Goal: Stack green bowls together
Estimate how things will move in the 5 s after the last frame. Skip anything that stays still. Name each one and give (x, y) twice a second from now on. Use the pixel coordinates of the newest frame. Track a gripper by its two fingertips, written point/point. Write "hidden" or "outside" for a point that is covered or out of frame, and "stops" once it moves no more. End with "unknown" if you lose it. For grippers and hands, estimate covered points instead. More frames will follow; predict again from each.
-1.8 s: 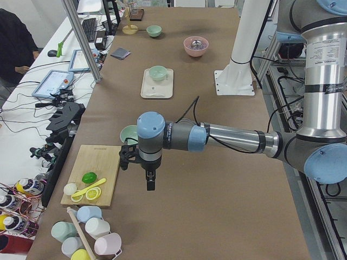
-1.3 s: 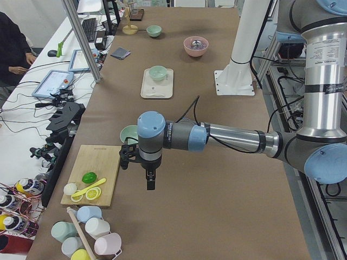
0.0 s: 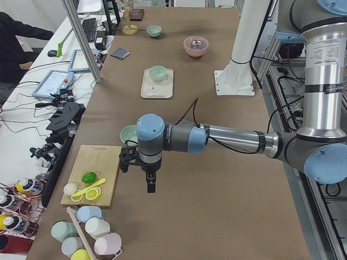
green bowl: (131, 135) (131, 135) (131, 135) (131, 135) (131, 135) (131, 135) (131, 135) (131, 135) (131, 132) (127, 122) (123, 112)
robot's left gripper: (151, 191)/(151, 171) (151, 192)/(150, 172) (150, 191)/(150, 171) (145, 184)/(147, 165) (123, 168)/(128, 151) (125, 151)/(128, 137) (130, 148)/(133, 136) (134, 146)/(135, 142) (130, 138)/(130, 138) (125, 118)/(125, 117) (125, 114)/(125, 113)
robot's right gripper: (168, 7)/(168, 2) (167, 7)/(167, 2) (168, 7)/(168, 2) (166, 7)/(167, 3) (164, 8)/(165, 3) (164, 8)/(164, 3) (163, 8)/(163, 4) (163, 8)/(163, 4) (162, 9)/(162, 4) (157, 16)/(156, 11) (154, 22)/(153, 17)

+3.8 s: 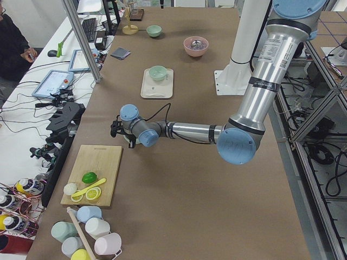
green bowl: (132, 135) (128, 125) (124, 115) (120, 106) (120, 104) (121, 104) (122, 102) (127, 96) (137, 85) (148, 74) (152, 68)
robot's left gripper: (133, 143)/(133, 142) (126, 124)/(126, 123) (125, 114)/(125, 114) (125, 114)/(125, 113) (126, 113)/(125, 113) (126, 113)/(126, 112) (126, 112)/(126, 111) (130, 106)/(130, 105) (142, 92)/(142, 91) (151, 81)/(151, 80) (155, 72)/(155, 72)
robot's right gripper: (162, 8)/(163, 4) (159, 13)/(158, 8) (155, 21)/(154, 16) (153, 25)/(153, 20) (156, 28)/(155, 23) (157, 29)/(156, 27) (155, 29)/(155, 29) (151, 26)/(151, 26) stops

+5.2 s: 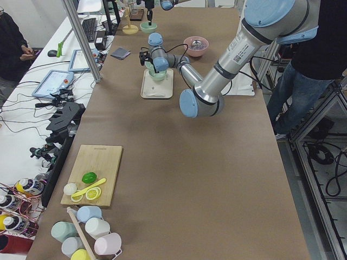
green bowl: (149, 28) (149, 28) (149, 28) (149, 28) (148, 28) (148, 31) (151, 44) (155, 56) (160, 63) stops
robot's left gripper: (156, 72)/(156, 72) (158, 73)/(158, 73) (158, 74)/(158, 74) (158, 75)/(158, 75) (157, 77)/(157, 75) (154, 81)/(153, 71) (142, 94)/(141, 81) (135, 104)/(135, 90) stops
robot's right gripper: (150, 25)/(150, 25) (150, 26)/(150, 25) (151, 26)/(151, 26) (150, 26)/(151, 26) (150, 26)/(150, 26) (149, 28)/(149, 28) (150, 40)/(150, 39) (158, 53)/(158, 53) (162, 60)/(162, 60) stops

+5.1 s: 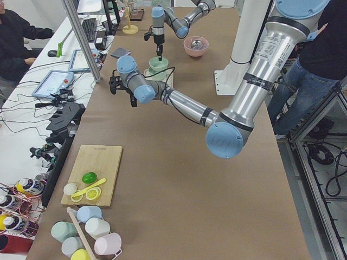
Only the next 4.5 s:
robot's left gripper: (135, 105)/(135, 91) (135, 105)/(135, 91) (135, 106)/(134, 92) (127, 121)/(129, 106) (123, 162)/(127, 144) (136, 181)/(137, 162) (142, 196)/(142, 176) (142, 194)/(142, 174) (142, 189)/(142, 169) (142, 189)/(142, 169)
robot's right gripper: (160, 61)/(160, 60) (159, 61)/(159, 60) (156, 59)/(158, 55) (154, 39)/(156, 34) (160, 16)/(160, 9) (169, 4)/outside (173, 5)/outside (172, 8)/(172, 3) stops

